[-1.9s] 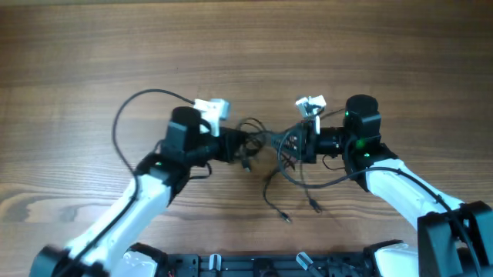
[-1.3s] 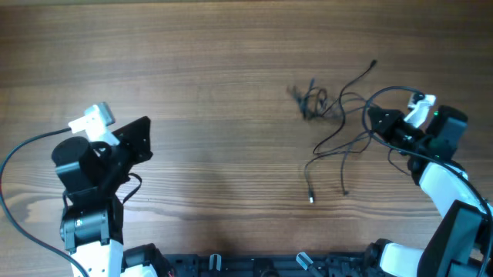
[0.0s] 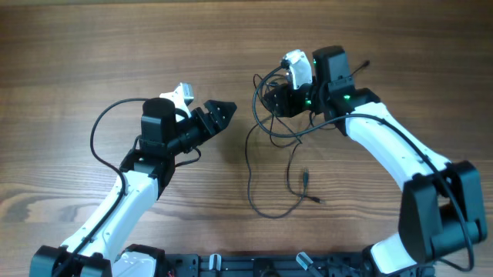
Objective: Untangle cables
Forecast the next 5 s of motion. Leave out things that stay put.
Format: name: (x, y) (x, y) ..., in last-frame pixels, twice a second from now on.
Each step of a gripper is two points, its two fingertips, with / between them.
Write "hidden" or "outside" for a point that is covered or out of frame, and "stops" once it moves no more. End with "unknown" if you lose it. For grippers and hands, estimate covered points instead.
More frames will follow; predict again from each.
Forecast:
black cable with small plugs: (297, 100) (298, 101) (299, 102) (269, 107) (265, 100) (325, 83) (326, 83) (297, 95) (282, 107) (275, 111) (274, 111)
thin black USB cable: (287, 137) (284, 138) (282, 138) (277, 140) (266, 145) (277, 138) (279, 133) (270, 140) (261, 153) stops
thick black cable: (271, 158) (270, 160) (269, 162) (266, 162) (261, 165) (273, 157) (276, 154) (269, 160) (261, 168) stops
robot's left gripper: (218, 118)/(235, 106) (212, 121)/(232, 104) (173, 133)/(191, 108) (188, 130)/(203, 106) (229, 132)/(252, 119) (219, 151)/(219, 151) (190, 143)/(192, 142) (230, 109)/(254, 101) (218, 111)/(248, 114) (235, 124)/(262, 135) (229, 121)/(256, 132)
robot's right gripper: (266, 97)/(278, 91) (249, 99)/(266, 90) (231, 98)/(256, 84) (228, 73)/(228, 72) (246, 67)/(247, 67) (360, 14)/(360, 14) (324, 46)/(324, 46) (287, 52)/(287, 52) (266, 84)/(266, 84) stops

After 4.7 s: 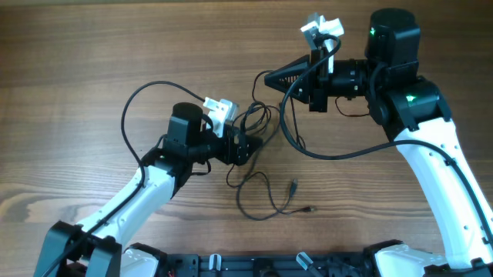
black cable with small plugs: (275, 111) (275, 114) (278, 111) (280, 101) (287, 110) (288, 118) (287, 132) (287, 135) (290, 137) (296, 142) (296, 139)
thin black USB cable: (259, 155) (258, 155) (251, 155) (243, 155) (252, 159) (253, 160) (253, 160) (253, 160) (250, 157) (242, 152) (243, 152)
thick black cable: (257, 169) (257, 169) (251, 167) (243, 164) (250, 171) (252, 175) (252, 182) (253, 183) (250, 180) (245, 172) (245, 172)
robot's left gripper: (240, 131)/(261, 142) (249, 132)/(253, 133) (225, 118)/(225, 118) (215, 125)/(216, 125) (232, 139)/(232, 140) (233, 139)/(235, 139) (212, 130)/(235, 134) (225, 108)/(248, 125) (217, 104)/(217, 104) (198, 108)/(198, 108) (200, 109)/(200, 109)
robot's right gripper: (266, 80)/(266, 80) (263, 78)/(263, 77) (365, 91)/(365, 91) (291, 92)/(315, 89) (251, 122)/(260, 96) (252, 119)/(252, 119) (263, 132)/(263, 132) (263, 132)/(263, 132) (264, 136)/(265, 136) (255, 130)/(270, 116) (255, 125)/(256, 123)

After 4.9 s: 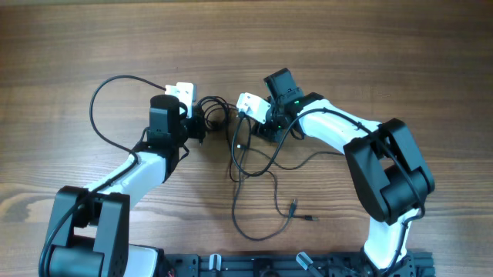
black cable with small plugs: (293, 142) (308, 127) (295, 130) (292, 128) (289, 129) (312, 131) (312, 142) (322, 141) (303, 149) (323, 137) (375, 132)
thin black USB cable: (242, 152) (246, 151) (246, 150) (246, 149) (245, 151) (245, 142) (237, 123) (232, 127) (243, 135) stops
thick black cable: (245, 172) (245, 171) (246, 165) (246, 164) (246, 164) (246, 160) (242, 156) stops
robot's left gripper: (200, 109)/(200, 109) (199, 120)/(199, 120) (193, 122)/(193, 122) (207, 128)/(208, 128) (196, 139)/(196, 139) (178, 138)/(178, 138) (181, 63)/(181, 63) (168, 101)/(170, 98) (168, 117)/(174, 109) (166, 119)/(173, 108) (165, 126)/(177, 107)
robot's right gripper: (253, 132)/(258, 118) (317, 61)/(317, 60) (336, 58)/(347, 53) (216, 124)/(225, 118) (267, 77)/(268, 77) (332, 88)/(332, 88) (303, 103)/(303, 103) (379, 81)/(379, 81) (321, 141)/(327, 143) (316, 141)/(323, 144) (432, 83)/(432, 83)

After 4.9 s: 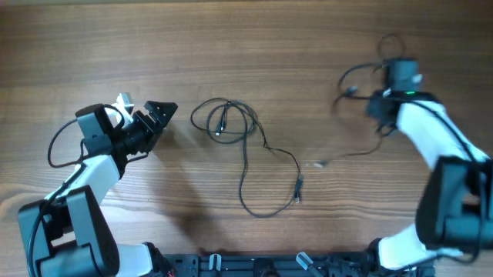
black cable with small plugs: (366, 131) (410, 137) (428, 140) (428, 140) (428, 140) (462, 146) (479, 171) (479, 163) stops
thin black USB cable: (245, 136) (245, 136) (245, 136) (245, 136) (245, 136) (245, 136) (245, 136) (245, 136) (245, 136) (240, 122) (240, 122)
robot's left gripper: (165, 126)/(177, 107) (165, 126)/(177, 107) (165, 126)/(177, 107) (165, 126)/(177, 107) (165, 126)/(177, 107) (165, 126)/(177, 107) (165, 126)/(177, 107) (165, 115)/(176, 99) (136, 140)/(160, 122) (207, 162)/(233, 149) (233, 157)/(248, 155)
robot's right gripper: (388, 107)/(389, 107) outside outside (389, 104)/(416, 128) (359, 132)/(371, 154) (447, 144)/(447, 144) (478, 127)/outside (355, 76)/(385, 88) (267, 154)/(274, 146) (270, 125)/(270, 125) (270, 124)/(270, 124)

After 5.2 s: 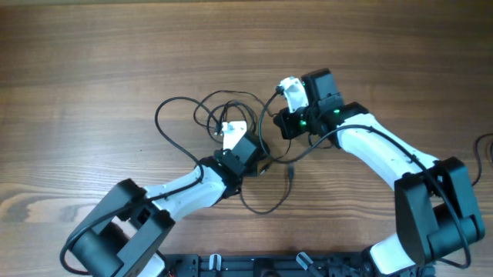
thin black USB cable: (240, 122) (275, 111) (309, 101) (316, 99) (316, 99) (384, 50) (435, 52) (435, 58) stops
thick black cable: (243, 154) (234, 148) (225, 142) (223, 141) (223, 141) (237, 143) stops
robot's left gripper: (238, 155)/(245, 155) (198, 148)/(198, 148) (213, 138)/(213, 138) (224, 141)/(224, 141) (223, 141)/(223, 141) (221, 145)/(222, 145) (220, 145)/(220, 145) (219, 145)/(220, 145) (232, 135)/(232, 135) (204, 127)/(229, 118) (122, 155)/(146, 126)
robot's right gripper: (276, 120)/(276, 120) (428, 61)/(428, 61) (420, 61)/(428, 65) (280, 82)/(308, 85) (285, 74)/(300, 76) outside outside (420, 46)/(452, 58) (323, 53)/(354, 67) (266, 84)/(298, 99) (233, 125)/(261, 145)

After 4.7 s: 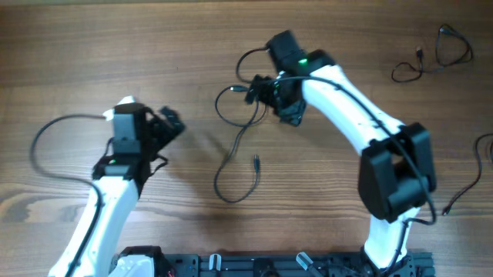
thick black cable: (238, 142) (238, 142) (268, 145) (271, 140) (269, 137) (269, 137) (269, 137) (269, 138) (267, 143) (262, 135) hidden
robot's left gripper: (150, 136)/(177, 114) (123, 164)/(147, 135) (123, 165)/(147, 135) (126, 166)/(150, 137) stops
robot's right gripper: (248, 103)/(280, 119) (237, 124)/(254, 143) (293, 137)/(294, 137) (262, 116)/(292, 131) (260, 93)/(288, 113) (252, 103)/(281, 117) (264, 138)/(293, 136) (260, 99)/(290, 108) (271, 136)/(287, 134) (281, 83)/(281, 83) outside

